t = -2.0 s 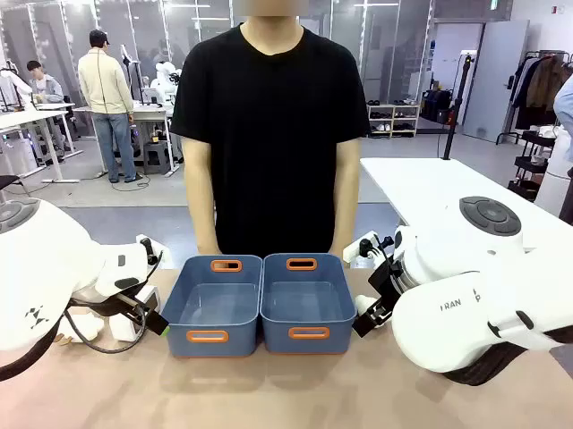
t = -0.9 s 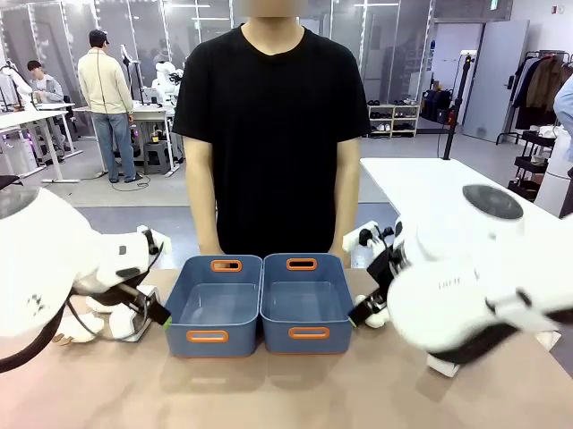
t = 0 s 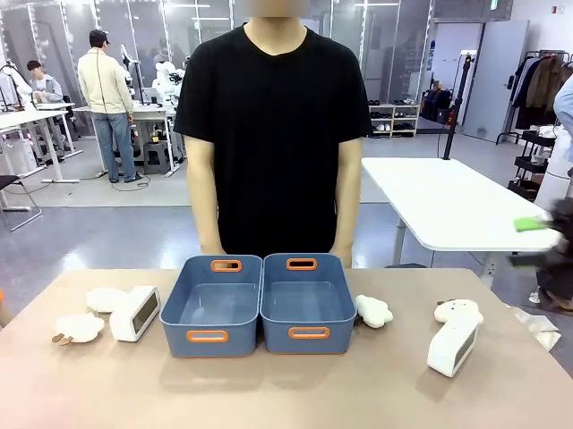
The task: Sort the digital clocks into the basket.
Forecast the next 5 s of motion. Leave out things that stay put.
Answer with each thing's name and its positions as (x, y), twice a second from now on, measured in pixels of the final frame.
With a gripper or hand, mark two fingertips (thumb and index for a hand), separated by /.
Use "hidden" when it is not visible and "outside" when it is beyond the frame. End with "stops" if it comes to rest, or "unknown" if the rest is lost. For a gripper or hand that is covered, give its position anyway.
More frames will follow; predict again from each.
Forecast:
white plush toy: (372, 311) (372, 311) (372, 311) (372, 311) (372, 312) (371, 287) (322, 231) (234, 294) (220, 307) stops
hand on the left: (225, 270)/(218, 282) (227, 270)/(219, 282) (226, 270)/(218, 282) (225, 270)/(218, 282) (225, 268)/(218, 280) (227, 266)/(220, 278) (223, 262)/(215, 273) (209, 257)/(202, 269) (207, 256)/(200, 268) (237, 262)/(230, 273) (249, 267)/(242, 279)
hand on the right: (329, 270)/(337, 282) (329, 269)/(337, 281) (329, 267)/(336, 279) (352, 255)/(354, 268) (356, 291)/(367, 307) (361, 280)/(372, 293) (311, 219)/(323, 232) (215, 297)/(227, 308) (190, 297)/(203, 306) (304, 214)/(298, 221) (351, 245)/(352, 254)
robot's left gripper: outside outside outside outside outside outside outside outside outside (48, 239)/(15, 250) (107, 276)/(70, 280)
robot's right gripper: (495, 258)/(500, 223) outside outside stops

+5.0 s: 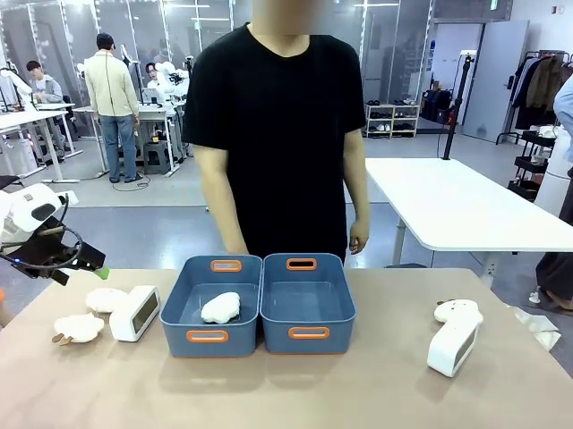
white digital clock: (135, 314) (135, 314) (135, 314) (133, 305) (131, 295) (141, 286) (204, 283) (267, 281) (303, 282) (300, 290) (304, 303)
white plush toy: (107, 300) (107, 300) (107, 300) (107, 300) (107, 300) (108, 300) (113, 301) (117, 301) (126, 298) (143, 288) hidden
hand on the left: (249, 267)/(242, 279) (240, 268)/(233, 280) (231, 270)/(224, 281) (231, 266)/(224, 278) (234, 262)/(226, 274) (229, 261)/(220, 274) (194, 277)/(178, 289) (159, 293)/(137, 304) (144, 300)/(119, 310) (169, 273)/(155, 284) (204, 249)/(188, 263)
hand on the right: (351, 245)/(352, 254) (347, 252)/(350, 261) (344, 259)/(348, 268) (338, 261)/(344, 270) (333, 260)/(339, 271) (326, 259)/(333, 271) (314, 257)/(320, 269) (302, 254)/(308, 267) (298, 254)/(303, 267) (316, 259)/(322, 271) (328, 263)/(335, 274)
robot's left gripper: (107, 276)/(70, 280) (110, 276)/(73, 280) (141, 308)/(106, 306) (144, 319)/(122, 317) (151, 317)/(132, 315) (146, 274)/(126, 275) (205, 262)/(184, 266) (309, 261)/(288, 266) (318, 283)/(299, 286) (322, 276)/(290, 280) (325, 272)/(290, 279)

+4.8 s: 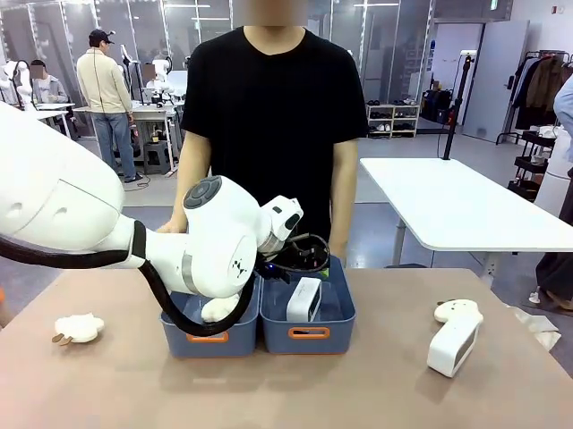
white plush toy: hidden hidden (232, 290) (238, 303) stops
white plush toy: (458, 312) (458, 312) (458, 312) (458, 312) (458, 312) (458, 312) (458, 312) (458, 312) (456, 312) (433, 286) (348, 243)
hand on the left: (190, 247)/(175, 260) (226, 252)/(209, 267) (249, 276)/(233, 291) (239, 241)/(232, 252) (232, 255)/(225, 265) (228, 267)/(221, 279) (228, 267)/(221, 278) (228, 267)/(220, 278) (226, 256)/(218, 265) (236, 252)/(228, 259) (241, 253)/(232, 261)
hand on the right: (326, 264)/(333, 275) (331, 261)/(337, 272) (339, 260)/(345, 271) (353, 264)/(358, 274) (349, 265)/(355, 274) (334, 251)/(338, 261) (339, 253)/(342, 263) (344, 254)/(346, 265) (400, 286)/(422, 292) (415, 284)/(439, 294) (339, 234)/(344, 255)
robot's left gripper: (327, 275)/(292, 280) (292, 257)/(258, 271) (121, 256)/(104, 287) outside outside stops
robot's right gripper: outside outside outside outside outside outside outside outside (566, 306)/(517, 270) (530, 331)/(477, 299) outside

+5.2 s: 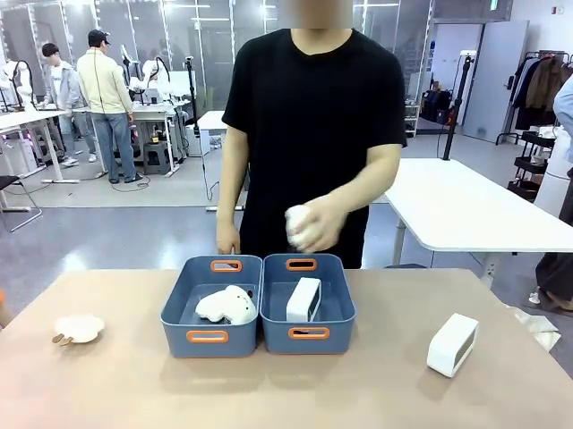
white digital clock: (304, 303) (304, 303) (304, 303) (304, 303) (304, 303) (304, 303) (304, 303) (304, 303) (303, 303) (298, 303) (290, 300)
white digital clock: (453, 345) (453, 345) (453, 345) (453, 345) (453, 345) (454, 340) (423, 320) (370, 291) (331, 281) (321, 297) (317, 310)
white plush toy: (302, 226) (211, 298) stops
white plush toy: (78, 329) (78, 329) (78, 329) (78, 329) (78, 329) (78, 329) (78, 329) (78, 329) (78, 329) (80, 329) (91, 329)
hand on the left: (238, 253)/(229, 262) (208, 246)/(204, 253) (222, 255)/(214, 265) (253, 261)/(245, 273) (242, 265)/(235, 276) (235, 264)/(227, 275) (223, 259)/(217, 269) (208, 252)/(202, 260) (156, 254)/(145, 262) (93, 281)/(68, 296) (115, 321)/(86, 345)
hand on the right: (295, 213)/(292, 238) (194, 302)/(208, 315) (291, 237)/(289, 243) (354, 237)/(354, 245) (350, 247)/(351, 256) (351, 253)/(353, 262) outside outside outside (298, 260)/(305, 272) (295, 256)/(302, 269)
robot's right gripper: outside outside/(567, 268) (508, 337)/(463, 302) (483, 352)/(440, 320) (458, 362)/(432, 344) (457, 363)/(440, 353) (449, 302)/(427, 290) (386, 271)/(368, 257) (339, 293)/(319, 281) (349, 287)/(319, 268) (372, 283)/(337, 262)

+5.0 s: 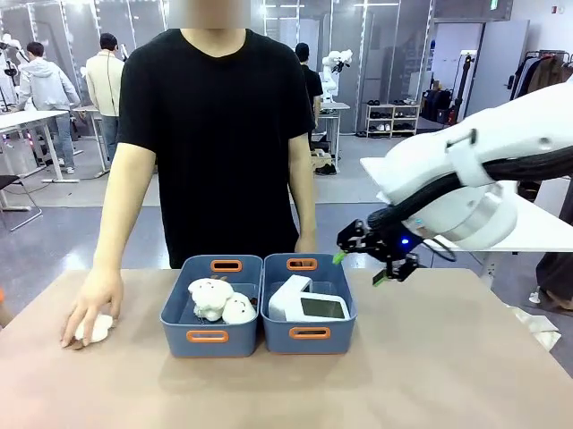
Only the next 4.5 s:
white plush toy: (91, 329) (134, 291) (155, 266) (179, 287) (203, 309) (212, 317) stops
hand on the left: (115, 321)/(86, 345) (148, 284)/(127, 303) (164, 253)/(149, 269) (197, 239)/(189, 253) (230, 225)/(229, 238) (239, 236)/(238, 247) (216, 261)/(209, 272) (204, 267)/(197, 278) (224, 262)/(216, 273) (239, 259)/(232, 270)
hand on the right: (295, 256)/(302, 269) (308, 259)/(314, 271) (326, 262)/(332, 274) (344, 264)/(350, 274) (362, 265)/(368, 274) (356, 263)/(362, 273) (336, 259)/(341, 270) (324, 257)/(331, 269) (324, 262)/(331, 273) (338, 265)/(344, 277)
robot's right gripper: (372, 283)/(337, 262) (386, 283)/(351, 262) (381, 284)/(346, 263) (381, 283)/(346, 262) (450, 276)/(423, 245) (565, 289)/(567, 243) stops

